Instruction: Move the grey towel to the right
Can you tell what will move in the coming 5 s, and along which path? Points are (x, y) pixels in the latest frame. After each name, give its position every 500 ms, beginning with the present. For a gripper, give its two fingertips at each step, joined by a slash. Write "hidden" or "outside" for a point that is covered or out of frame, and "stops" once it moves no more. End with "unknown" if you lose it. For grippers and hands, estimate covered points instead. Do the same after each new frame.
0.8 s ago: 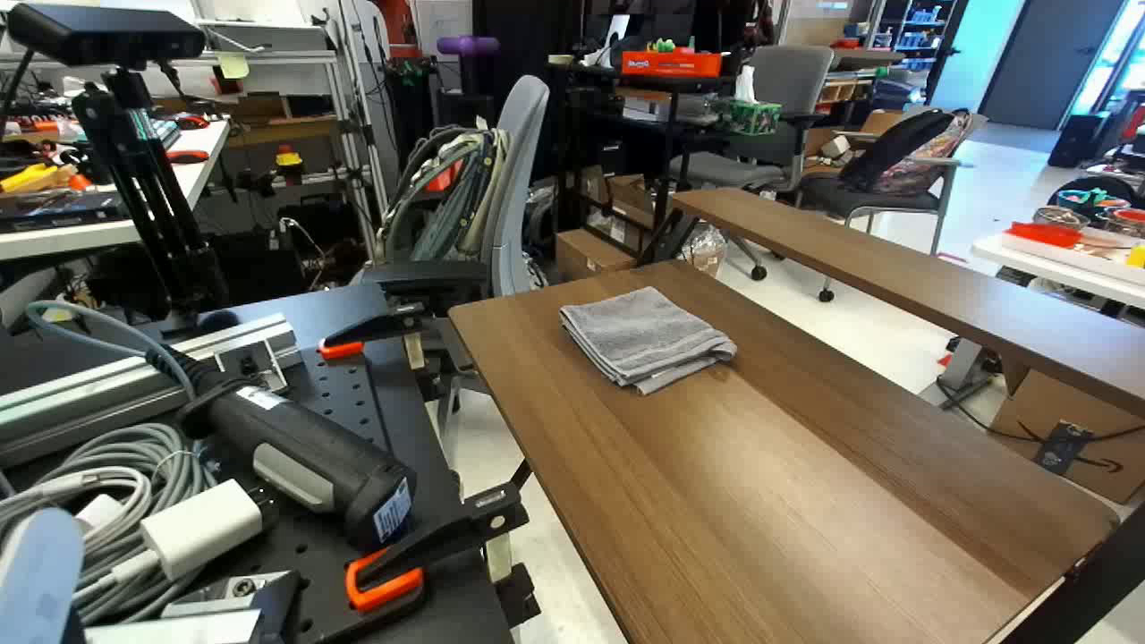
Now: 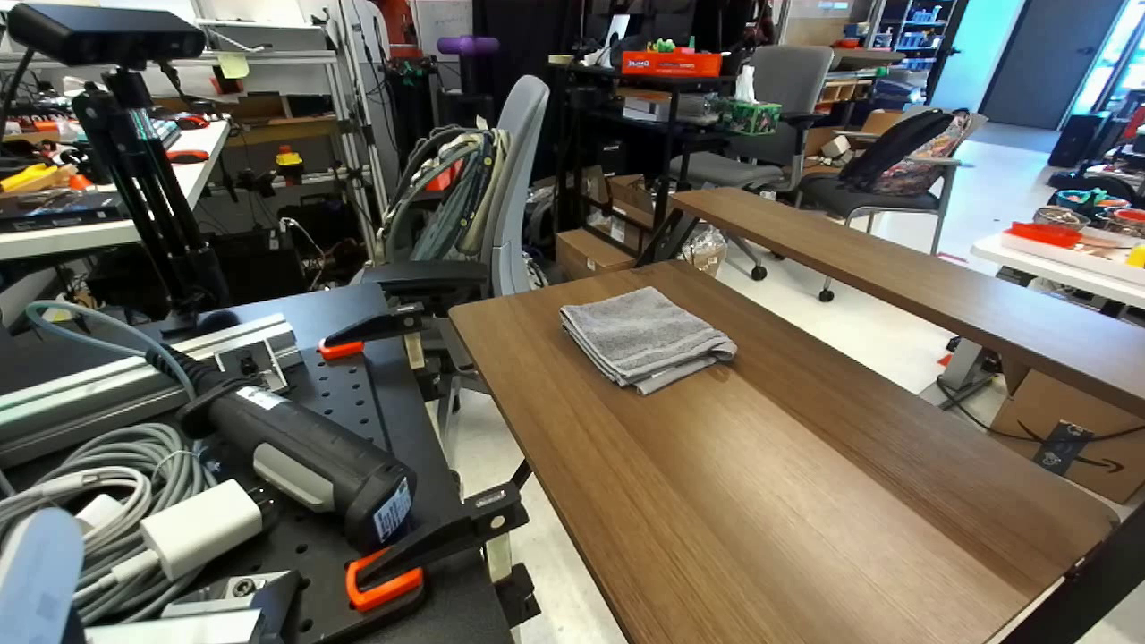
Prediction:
gripper: outside outside outside outside outside outside outside outside outside (547, 63)/(515, 52) (580, 97)/(547, 83)

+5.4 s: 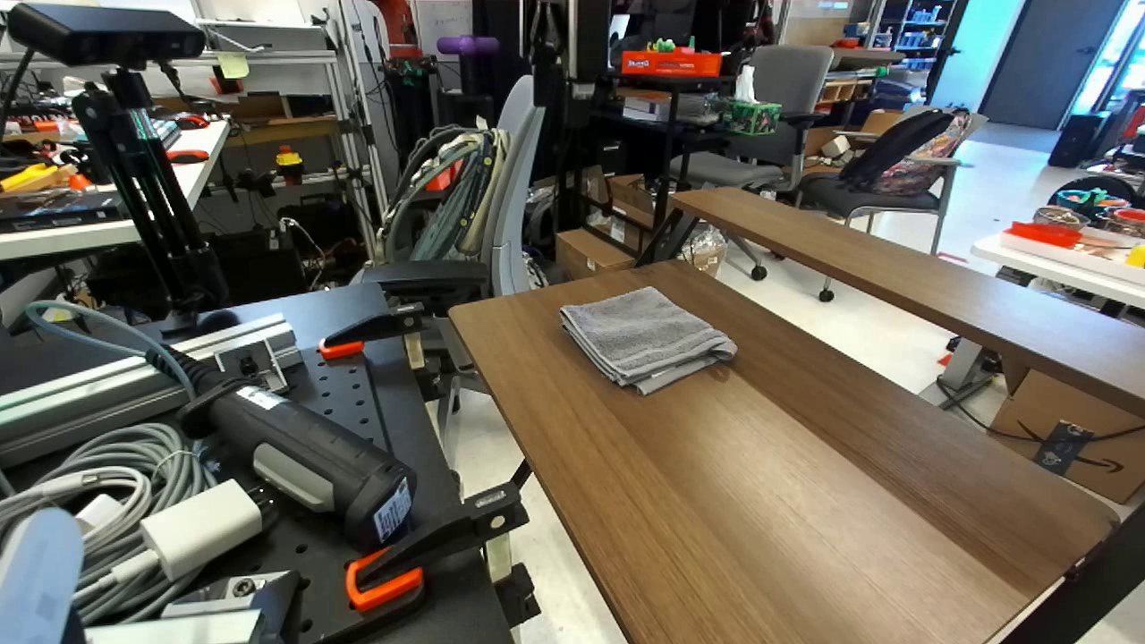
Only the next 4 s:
folded grey towel: (648, 336) (648, 336) (648, 336) (648, 336) (649, 338) (674, 351) (703, 367) (771, 407) (791, 417)
gripper: (578, 124)/(547, 106) (612, 197)/(581, 171) (651, 270)/(620, 238) (660, 334)/(628, 300) (669, 360)/(636, 324) (682, 367)/(649, 331) (726, 397)/(690, 356) (797, 446)/(754, 395) (820, 448)/(773, 394)

